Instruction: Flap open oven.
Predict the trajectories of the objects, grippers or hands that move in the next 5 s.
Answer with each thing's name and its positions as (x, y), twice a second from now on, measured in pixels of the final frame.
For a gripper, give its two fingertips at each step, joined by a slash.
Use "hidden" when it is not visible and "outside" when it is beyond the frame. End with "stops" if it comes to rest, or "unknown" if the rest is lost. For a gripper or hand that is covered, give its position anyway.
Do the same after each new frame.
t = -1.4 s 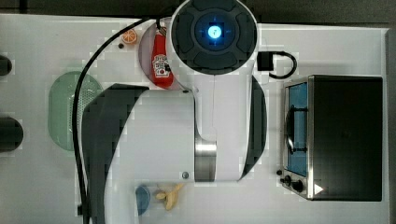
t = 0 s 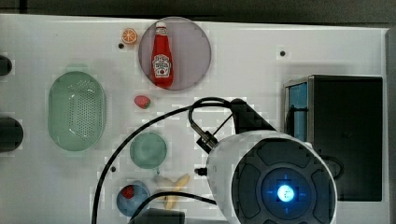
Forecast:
blue oven door with black handle: (298, 129) (298, 129) (298, 129) (298, 129) (298, 129) (298, 129) (298, 129) (295, 129) (282, 128) (273, 128) (267, 127)
gripper: (230, 165)/(220, 155) (255, 155)/(241, 149) (290, 154)/(279, 150) (311, 143)/(301, 140) (310, 138)/(299, 136) (308, 137)/(298, 135) (309, 136)/(299, 135) (296, 134)/(286, 134) (277, 130)/(267, 129) (249, 128)/(242, 129) (240, 132)/(234, 133)

